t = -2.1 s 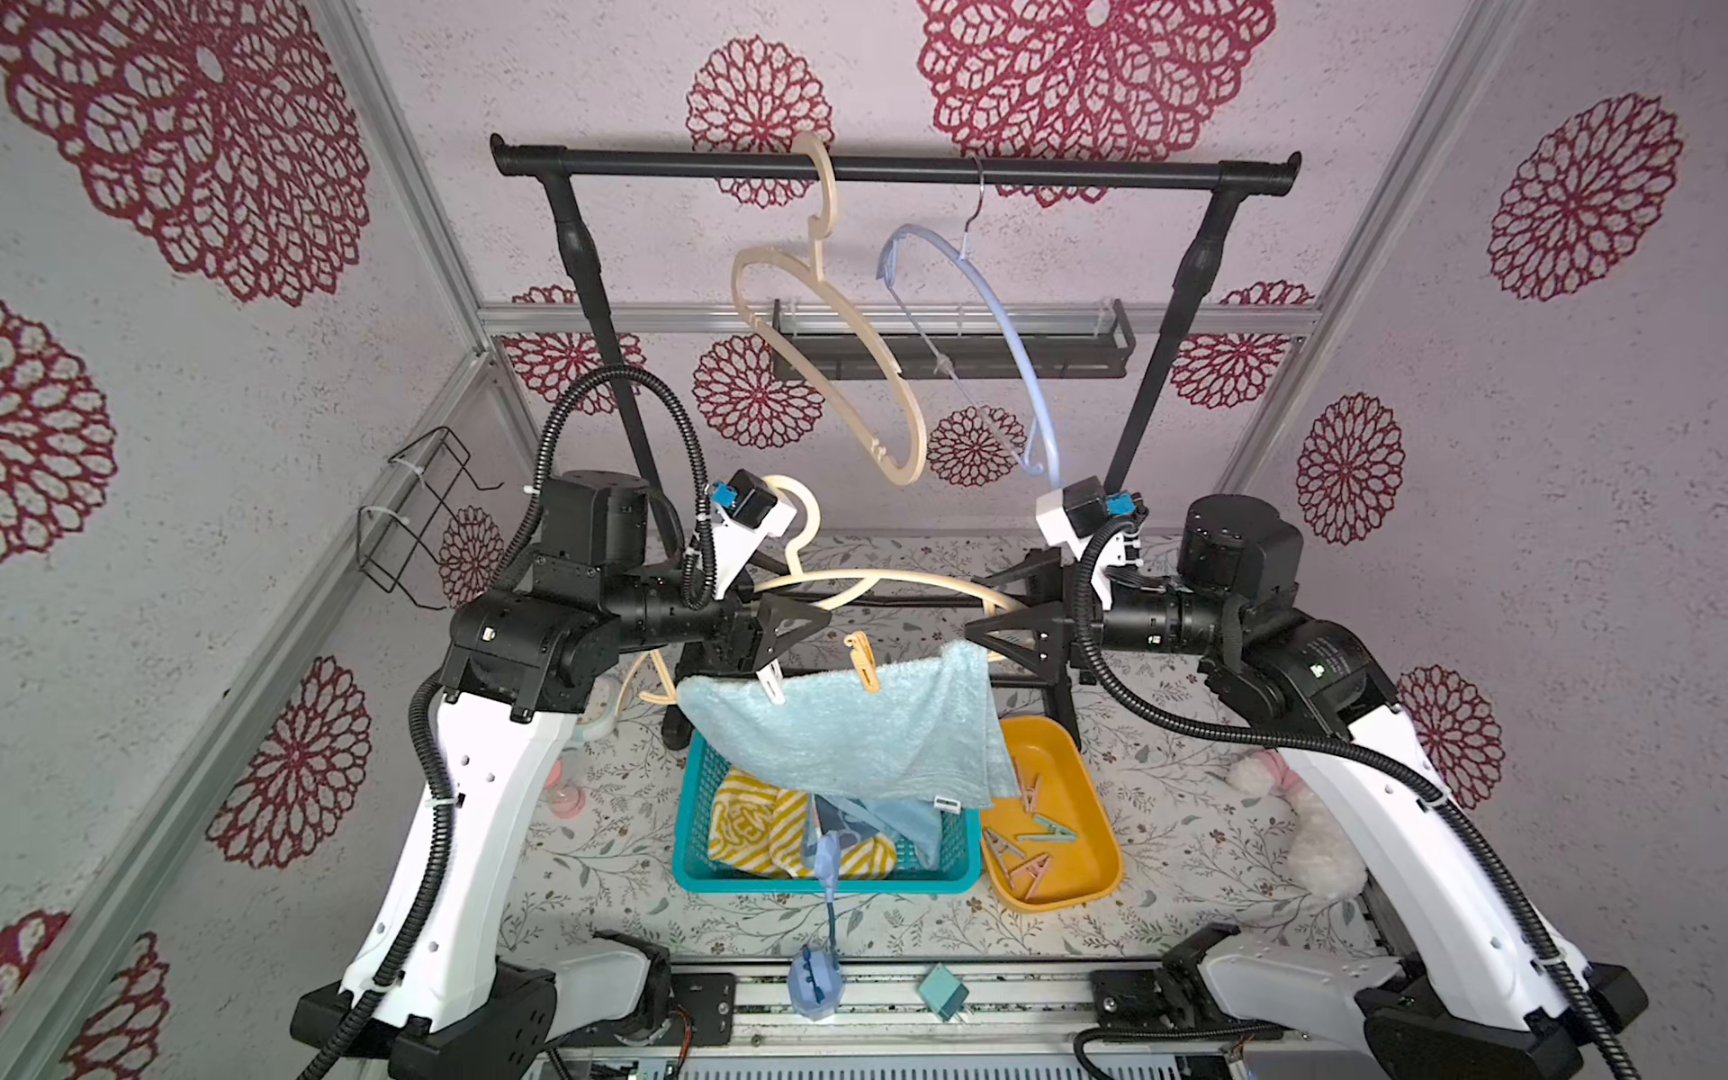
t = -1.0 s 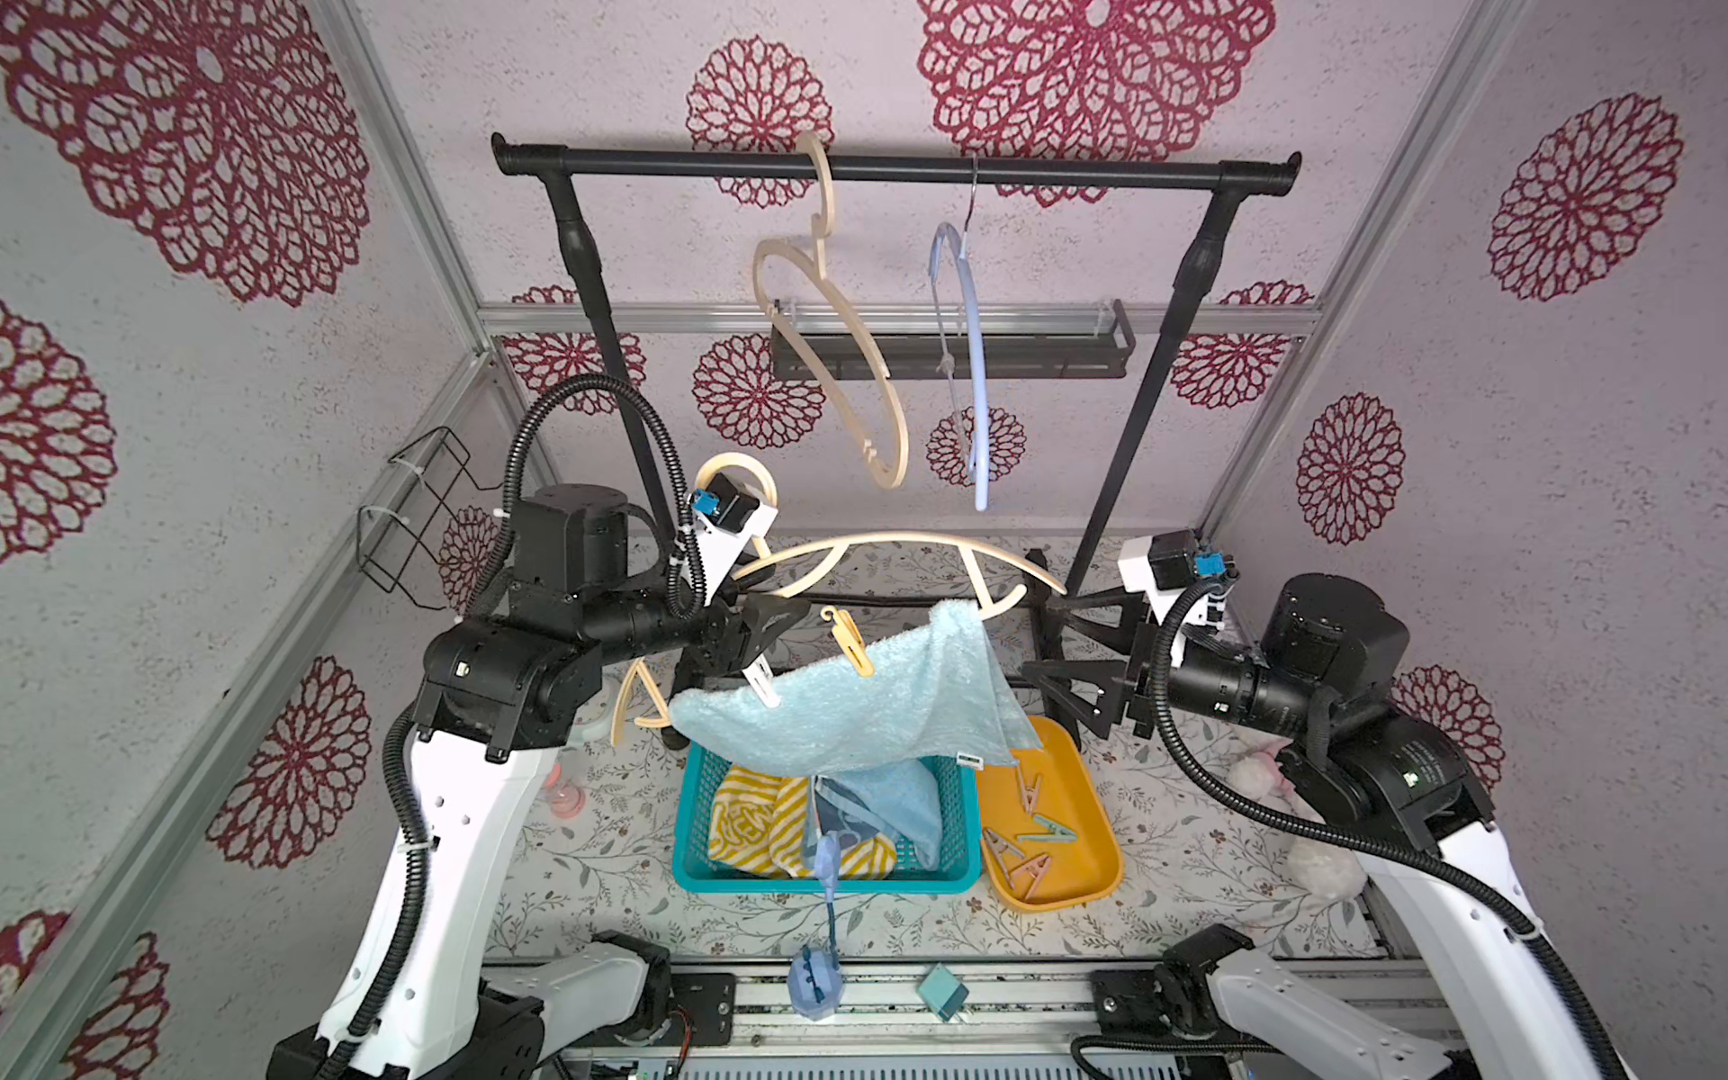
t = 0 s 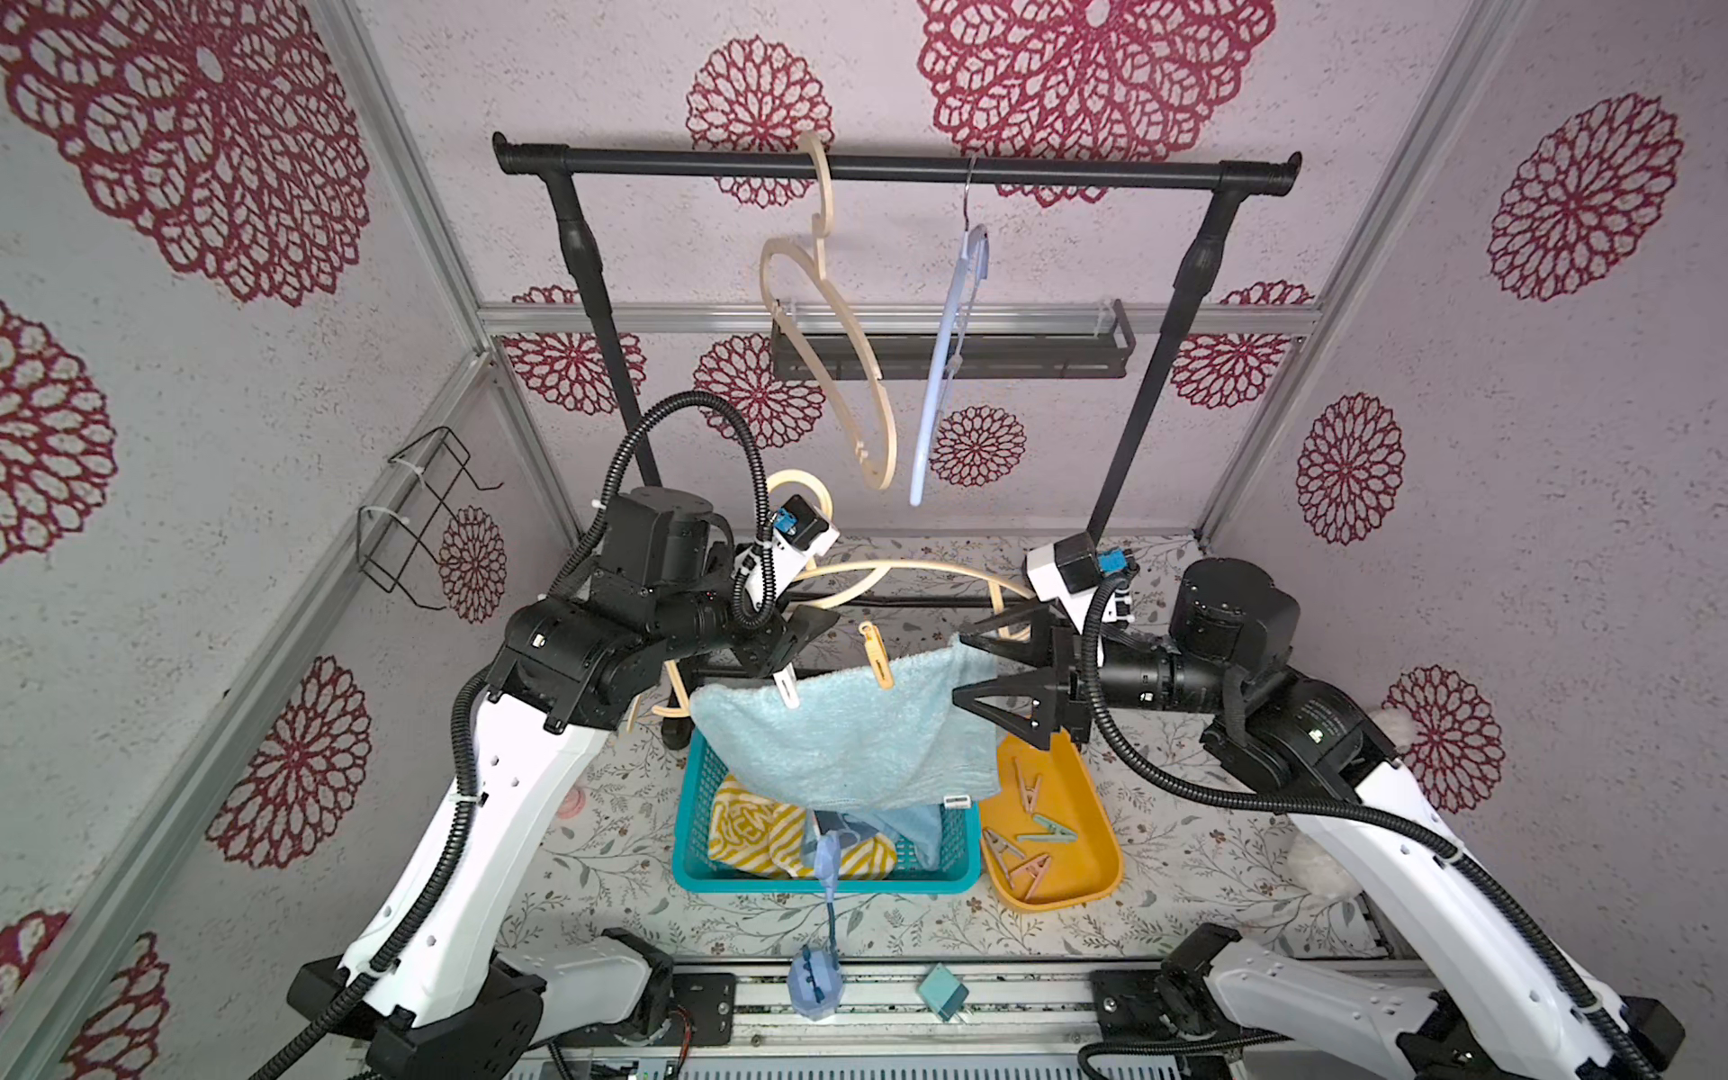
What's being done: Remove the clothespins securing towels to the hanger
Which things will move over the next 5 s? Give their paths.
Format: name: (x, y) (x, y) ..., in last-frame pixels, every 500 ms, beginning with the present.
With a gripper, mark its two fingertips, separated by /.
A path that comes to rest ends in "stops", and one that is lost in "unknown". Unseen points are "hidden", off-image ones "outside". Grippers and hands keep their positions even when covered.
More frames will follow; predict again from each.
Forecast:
yellow clothespin: (877, 653) (891, 661) (899, 656) (902, 664) (904, 667) (907, 664) (904, 661) (902, 663) (904, 671) (909, 668) (919, 669)
white clothespin: (783, 680) (799, 688) (810, 683) (810, 686) (813, 688) (815, 687) (813, 692) (813, 694) (813, 694) (819, 692) (830, 689)
robot's left gripper: (804, 579)/(836, 619) (824, 590)/(853, 633) (835, 585)/(863, 630) (838, 589)/(865, 635) (842, 590)/(869, 637) (844, 586)/(871, 633) (838, 590)/(865, 637) (838, 590)/(865, 636) (839, 591)/(866, 638) (842, 590)/(869, 637) (857, 590)/(883, 638)
robot's right gripper: (952, 695)/(959, 639) (892, 684)/(906, 629) (879, 687)/(903, 631) (874, 695)/(903, 640) (874, 703)/(893, 655) (888, 696)/(896, 657) (886, 685)/(889, 661) (886, 684)/(889, 660) (887, 676)/(889, 663) (889, 668)/(892, 656) (902, 663)/(907, 651)

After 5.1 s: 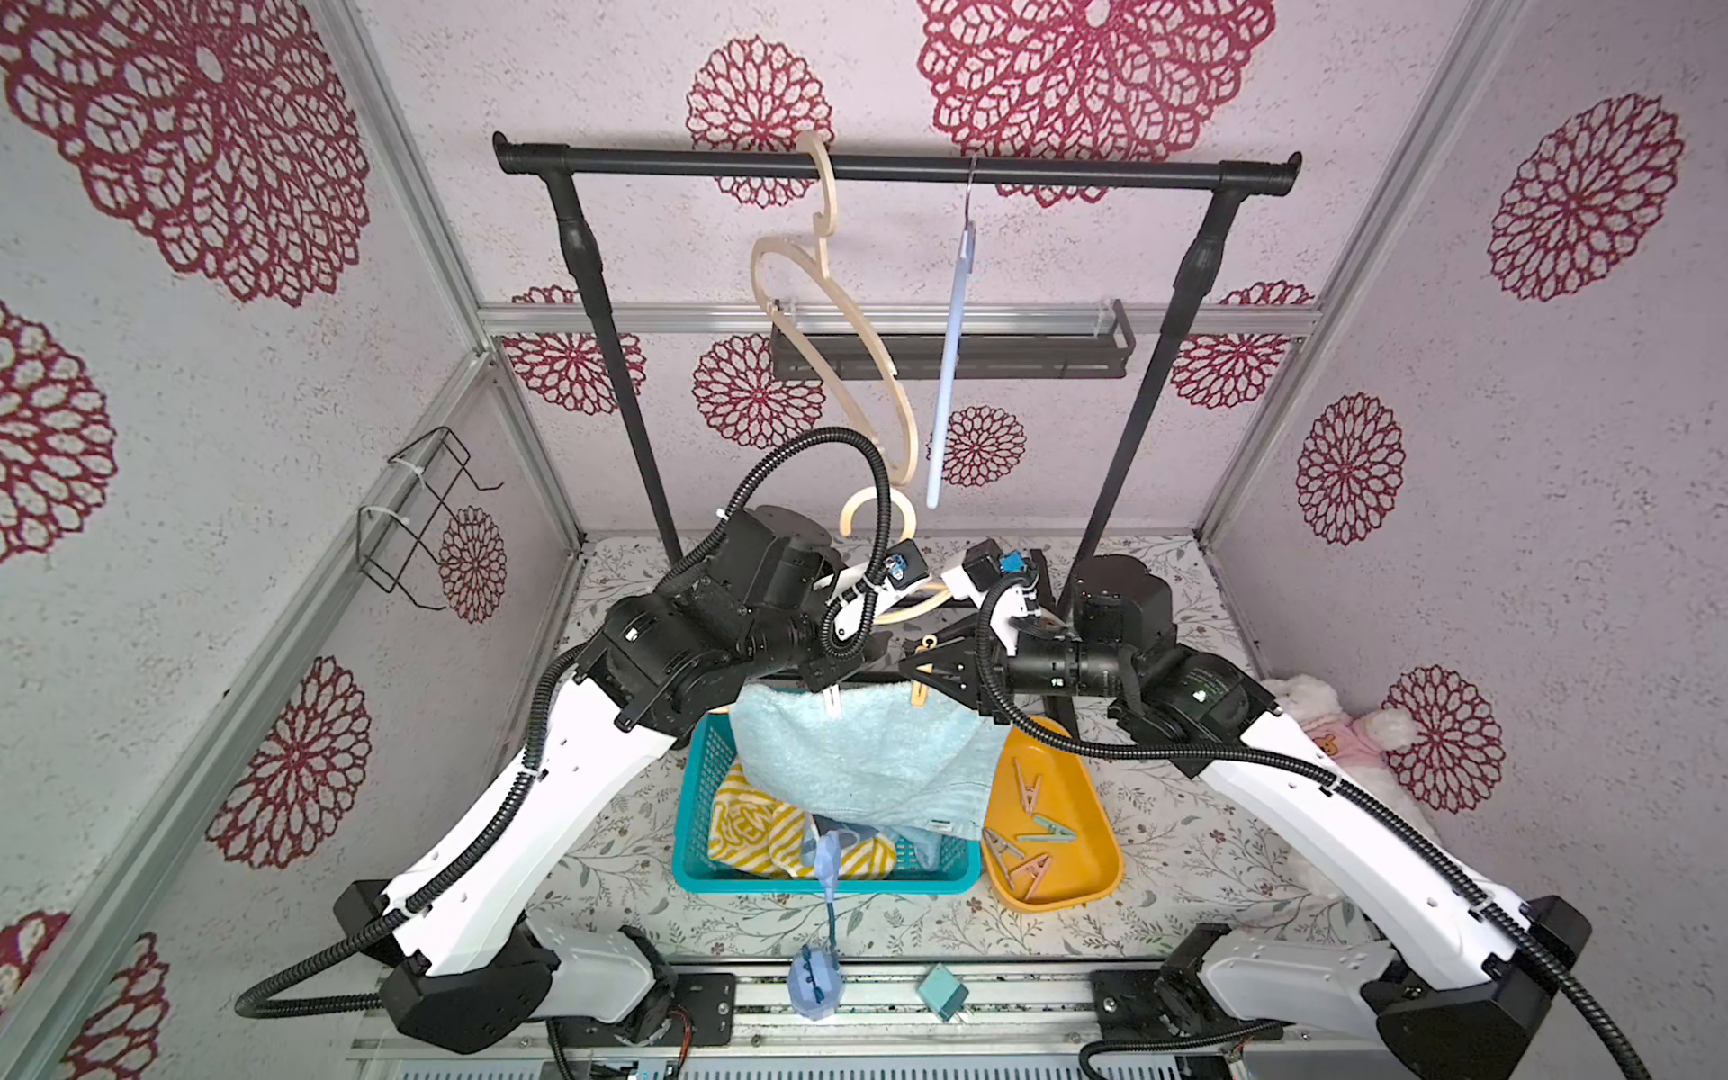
cream plastic hanger: (872, 610) (880, 616) (882, 616) (874, 609) (868, 610) (854, 593) (848, 586) (846, 605) (844, 628) (848, 648) (851, 651)
yellow clothespin: (921, 670) (929, 672) (931, 670) (942, 659) (971, 641) (1027, 717) (1042, 787) (1040, 806) (1038, 815) stops
white clothespin: (832, 688) (840, 691) (840, 689) (829, 684) (818, 683) (807, 670) (802, 665) (797, 683) (792, 707) (788, 724) (788, 724)
robot's left gripper: (859, 589)/(885, 637) (867, 589)/(892, 637) (866, 587)/(891, 634) (864, 573)/(893, 619) (830, 597)/(860, 637) (805, 568)/(839, 608) (799, 561)/(834, 601) (800, 568)/(835, 607) (804, 595)/(836, 637) (813, 617)/(840, 664) (816, 617)/(841, 666)
robot's right gripper: (903, 661)/(908, 649) (913, 661)/(918, 649) (913, 658)/(919, 647) (918, 659)/(922, 647) (949, 622)/(955, 607) (1013, 702)/(1022, 694) (1040, 787)/(1051, 784) (1028, 778)/(1065, 774) (998, 694)/(1026, 669) (924, 634)/(947, 588) (889, 666)/(897, 628)

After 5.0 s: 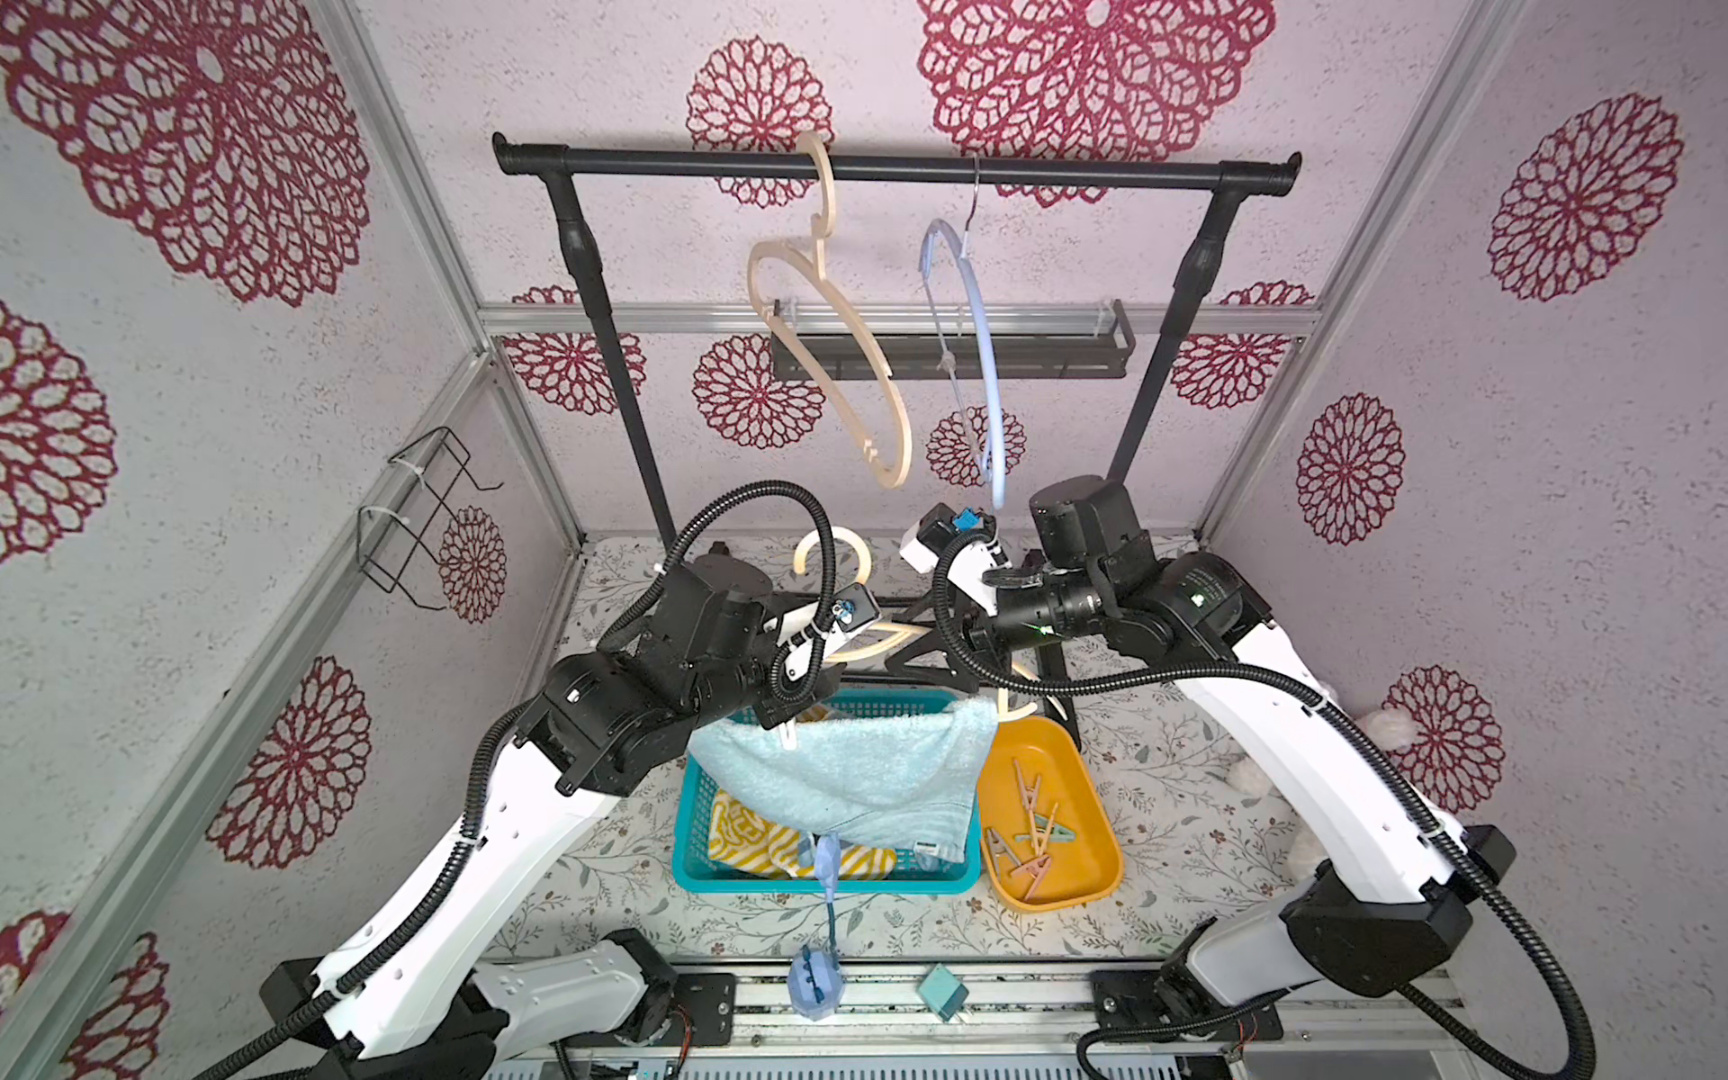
white clothespin: (788, 724) (786, 721) (789, 708) (793, 696) (796, 683) (804, 675) (805, 673) (798, 676) (795, 684) (791, 699) (791, 707)
robot's left gripper: (816, 617)/(841, 666) (818, 613)/(841, 663) (779, 571)/(837, 652) (701, 617)/(772, 674) (752, 659)/(801, 686) (776, 642)/(819, 665) (792, 660)/(838, 686) (793, 657)/(842, 685) (811, 661)/(851, 692) (814, 678)/(843, 713) (811, 694)/(835, 728)

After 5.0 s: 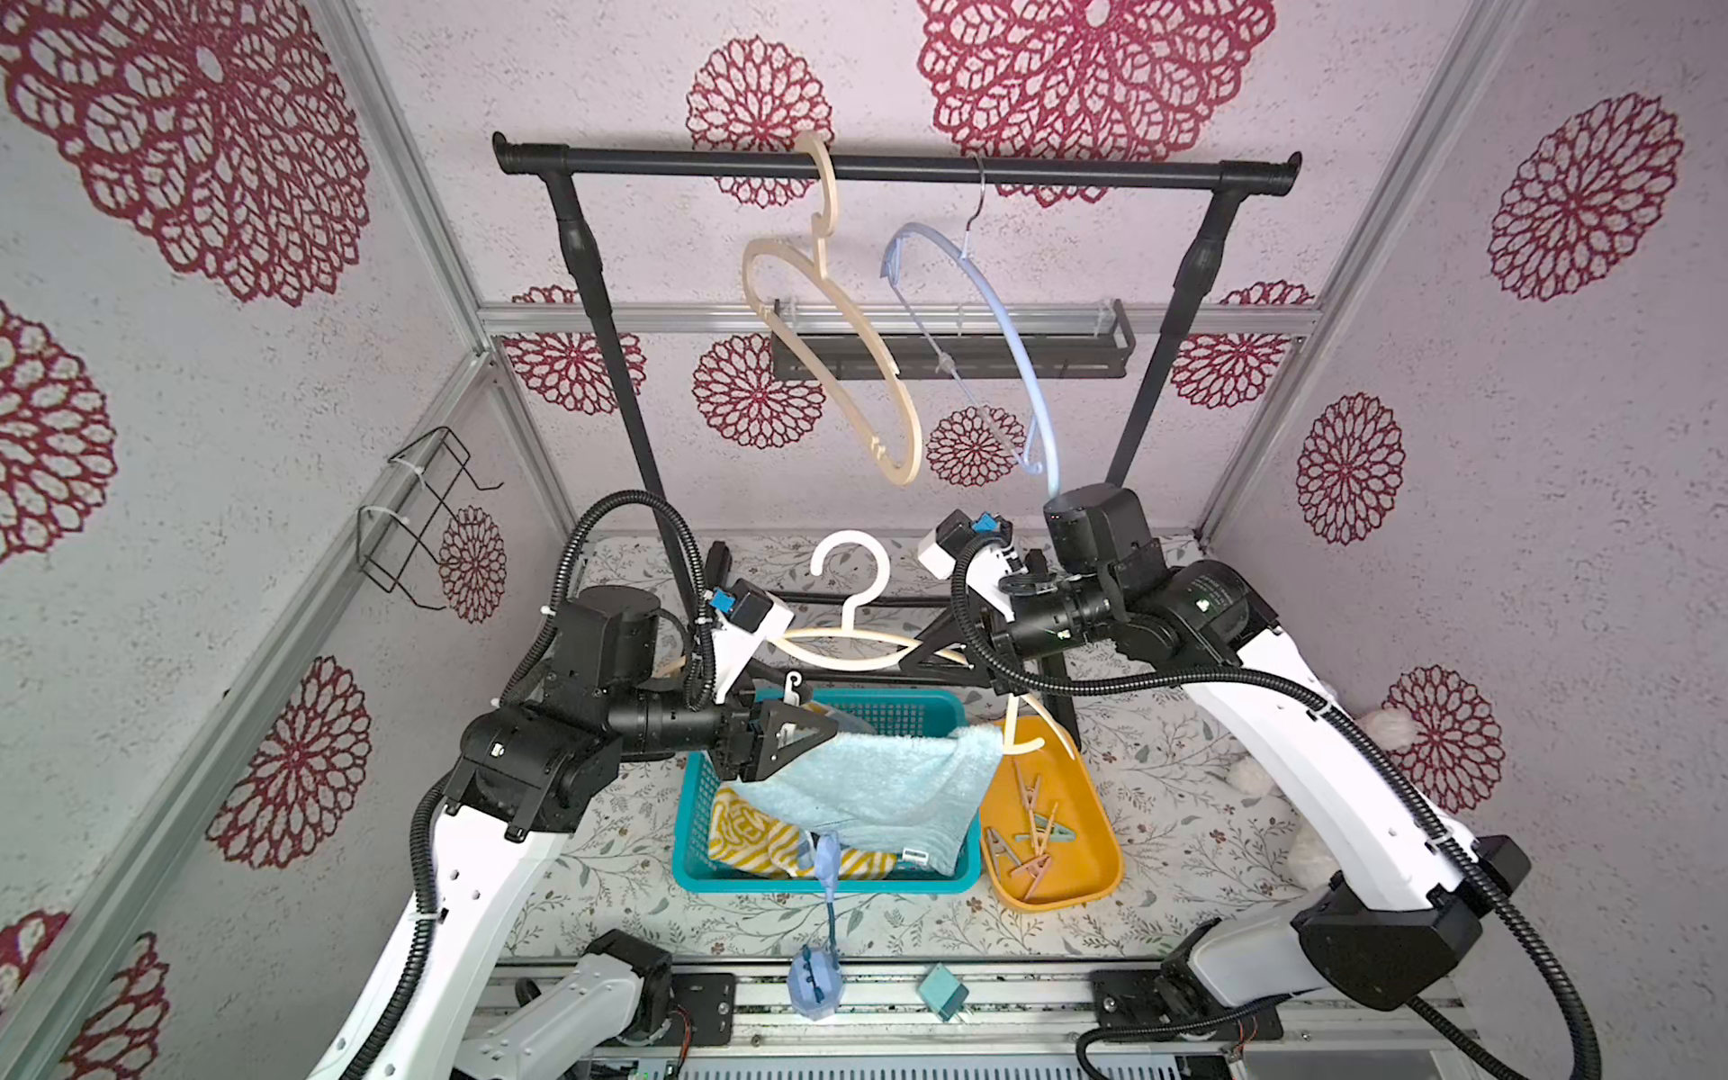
cream plastic hanger: (861, 659) (859, 664) (859, 664) (858, 663) (850, 647) (845, 624) (849, 596) (861, 568) (872, 559) (872, 559) (861, 580)
light blue towel: (867, 786) (869, 791) (867, 794) (863, 790) (850, 779) (845, 761) (842, 727) (844, 691) (851, 688) (851, 686) (859, 715)
white clothespin: (791, 707) (791, 718) (791, 740) (793, 741) (780, 719) (855, 765) (947, 805) (1029, 834) hidden (1021, 864) (1026, 859)
robot's left gripper: (811, 694)/(835, 728) (811, 705)/(830, 736) (816, 714)/(823, 726) (817, 710)/(822, 718) (795, 678)/(803, 686) (855, 713)/(863, 721) (965, 772)/(974, 780) (1030, 800)/(1041, 806) (1040, 791)/(1080, 812) (1023, 760)/(1082, 793) (784, 657)/(856, 681)
robot's right gripper: (902, 668)/(902, 659) (900, 670)/(900, 661) (901, 671)/(902, 663) (899, 670)/(899, 662) (888, 652)/(891, 644) (881, 626)/(886, 619) (883, 595)/(888, 590) (911, 573)/(917, 569) (917, 571)/(923, 566) (918, 569)/(924, 565) (920, 593)/(925, 588)

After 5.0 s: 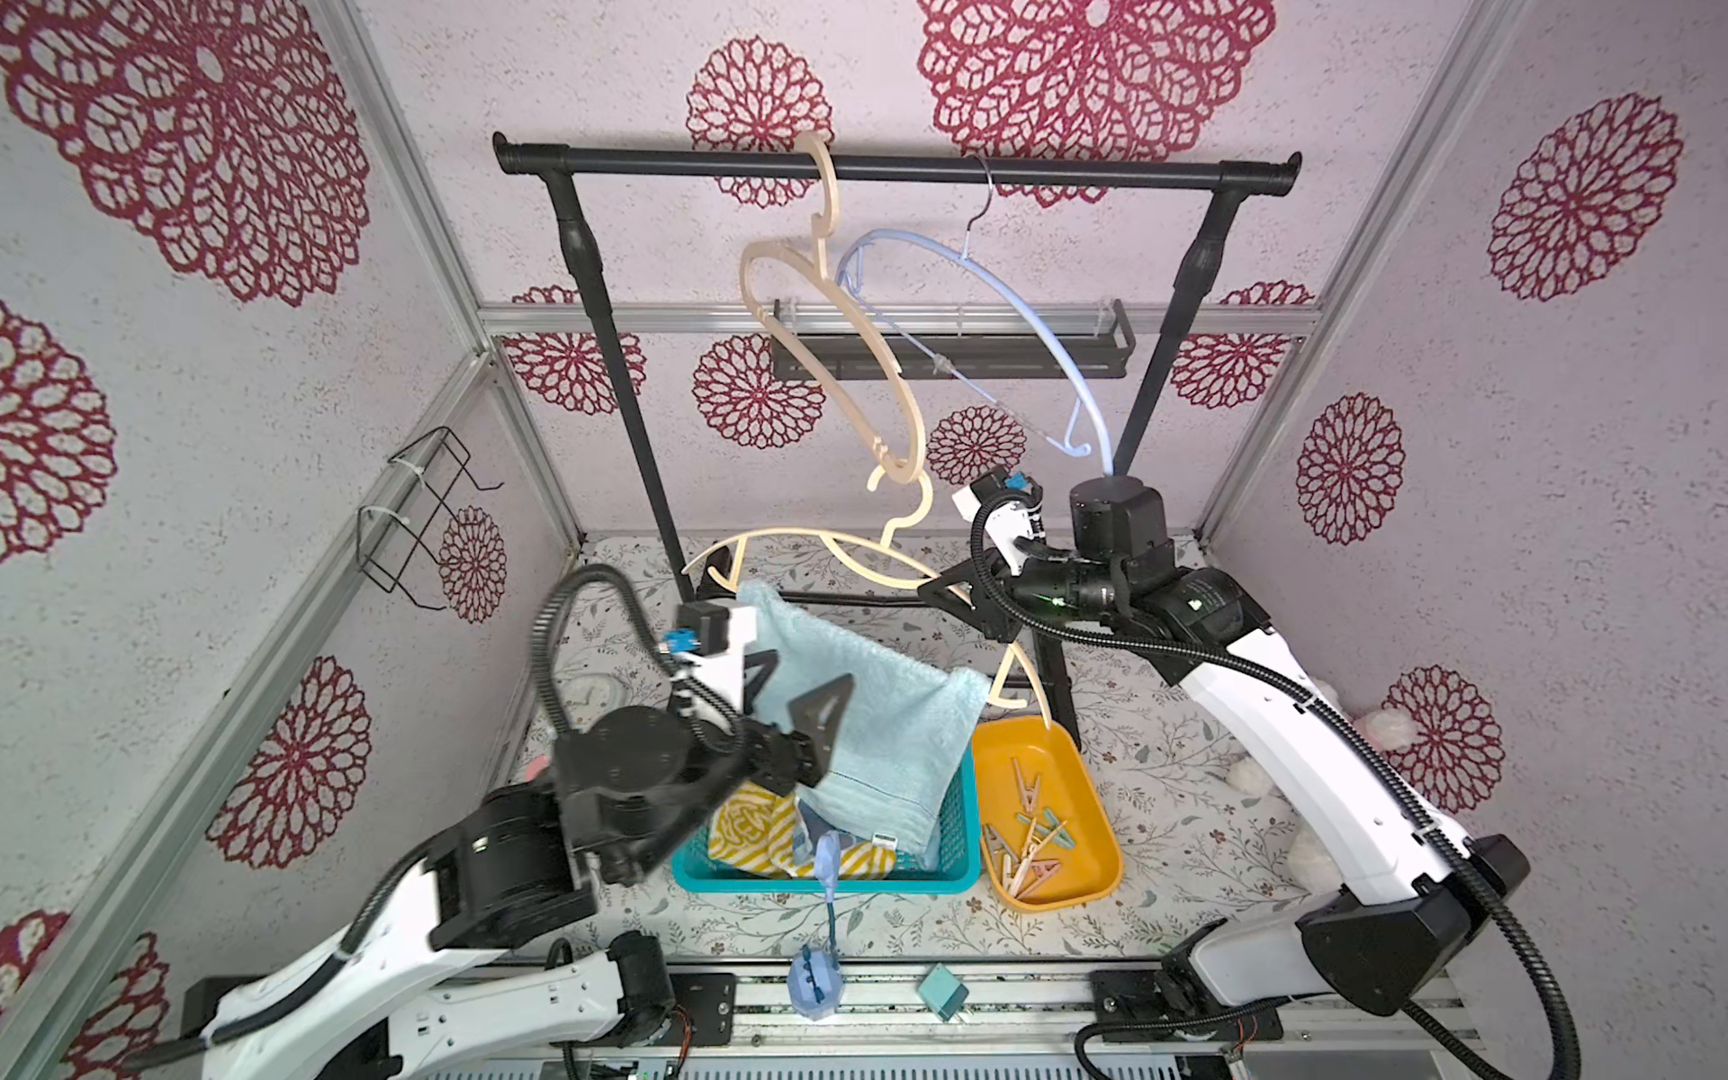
cream plastic hanger: (861, 580) (850, 576) (853, 578) (864, 578) (867, 578) (867, 580) (869, 575) (848, 556) (856, 559) (893, 527) (882, 529)
light blue towel: (859, 715) (845, 713) (844, 712) (850, 710) (854, 711) (858, 717) (851, 710) (815, 680) (824, 680) (848, 631) (861, 603)
robot's left gripper: (784, 657)/(856, 681) (673, 690)/(758, 705) (733, 655)/(776, 664) (762, 660)/(776, 664) (750, 656)/(785, 665) (743, 638)/(791, 648) (763, 637)/(767, 639) (720, 621)/(724, 622) (721, 621)/(725, 622) (755, 665)/(774, 670) (767, 670)/(817, 680)
robot's right gripper: (920, 593)/(925, 588) (918, 588)/(922, 581) (920, 590)/(923, 584) (924, 585)/(929, 580) (922, 585)/(927, 580) (922, 590)/(926, 585) (926, 580)/(931, 575) (922, 574)/(928, 569) (933, 581)/(939, 576) (964, 559)/(970, 557) (951, 569)/(957, 567)

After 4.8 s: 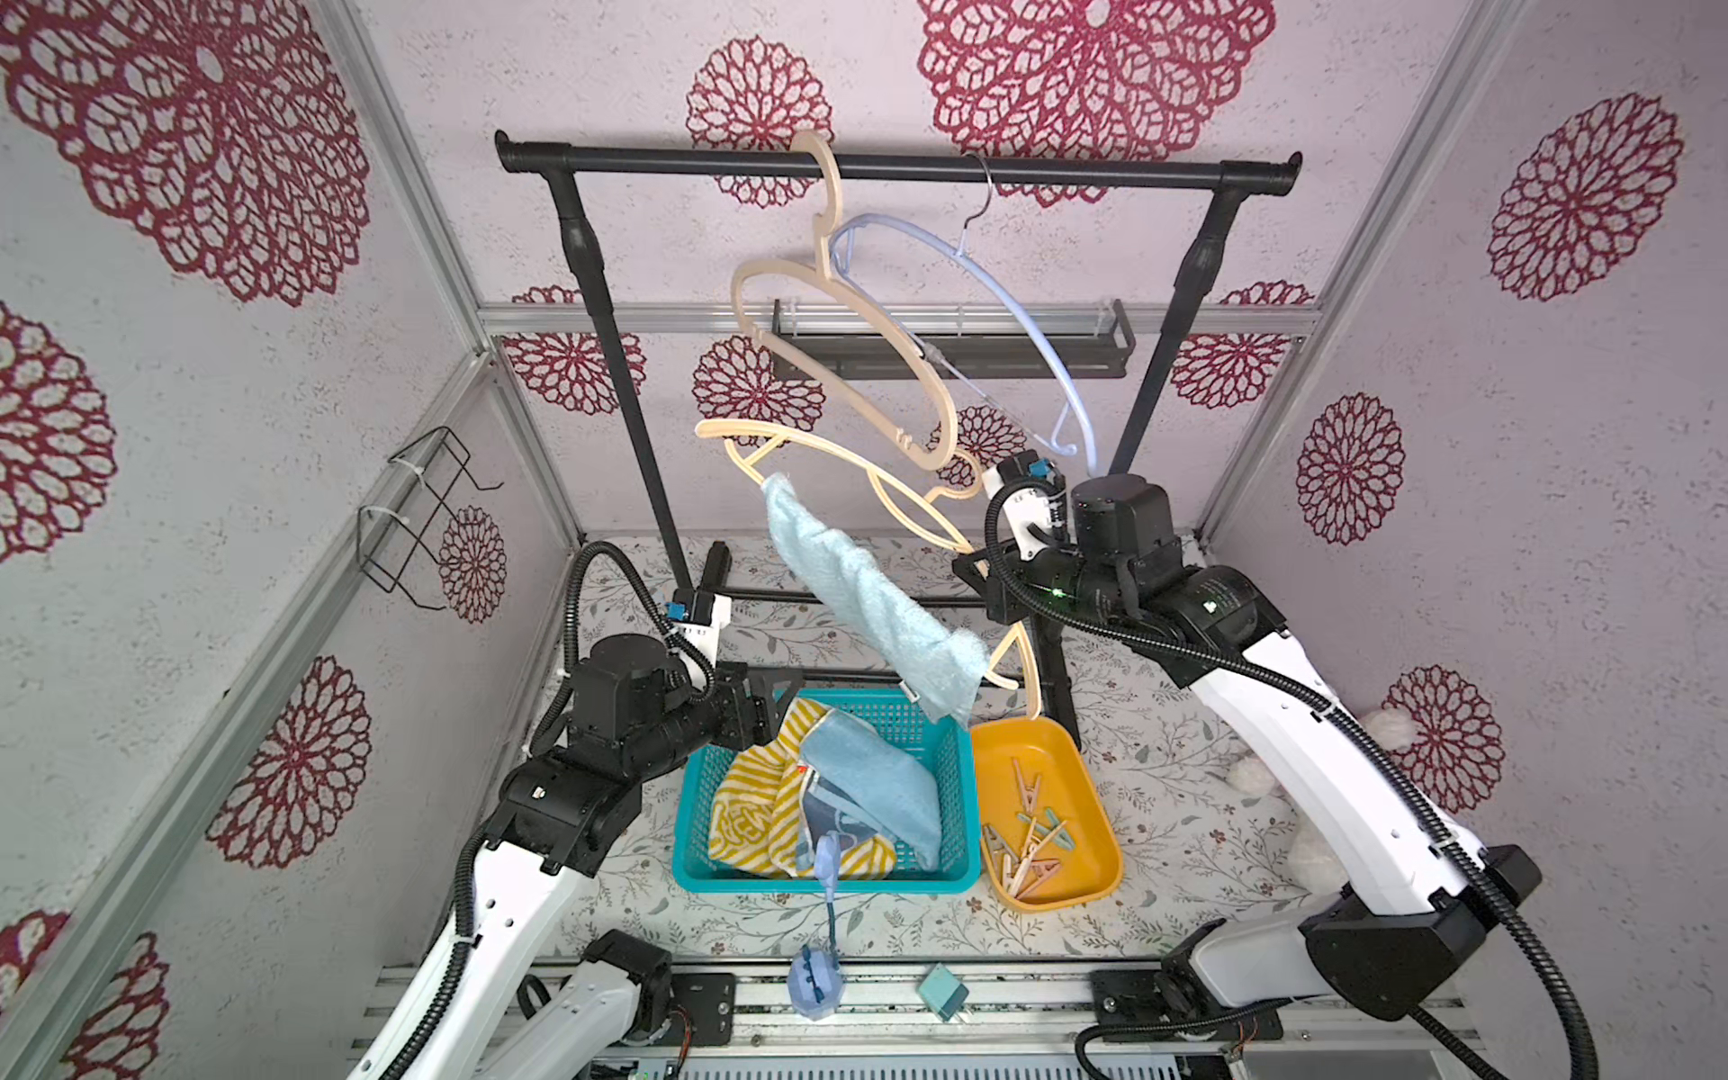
cream plastic hanger: (888, 532) (873, 524) (867, 515) (867, 505) (907, 501) (975, 500) (1026, 501) (1052, 503) (1062, 507) (1048, 521) (1031, 532)
light blue towel: (875, 599) (840, 609) (829, 597) (830, 579) (837, 582) (851, 595) (850, 638) (829, 729) (830, 786) (845, 805) (851, 796)
blue hanger with metal hook: (969, 316) (985, 318) (978, 323) (976, 327) (990, 326) (1006, 325) (1010, 325) (996, 326) (982, 326) (975, 319) (988, 327)
robot's left gripper: (748, 669)/(799, 677) (836, 677)/(887, 705) (858, 686)/(922, 713) (858, 657)/(873, 660) (840, 657)/(844, 658) (714, 667)/(718, 667) (612, 654)/(616, 653) (660, 643)/(664, 643) (802, 645)/(805, 646) (843, 694)/(869, 699) (793, 683)/(858, 696)
robot's right gripper: (956, 566)/(961, 564) (946, 559)/(952, 557) (931, 548)/(937, 547) (931, 540)/(937, 539) (950, 541)/(956, 540) (1002, 549)/(1008, 549) (1092, 552)/(1099, 552) (1118, 556)/(1125, 556) (1116, 557)/(1124, 557) (1101, 568)/(1108, 568) (1085, 575)/(1092, 574)

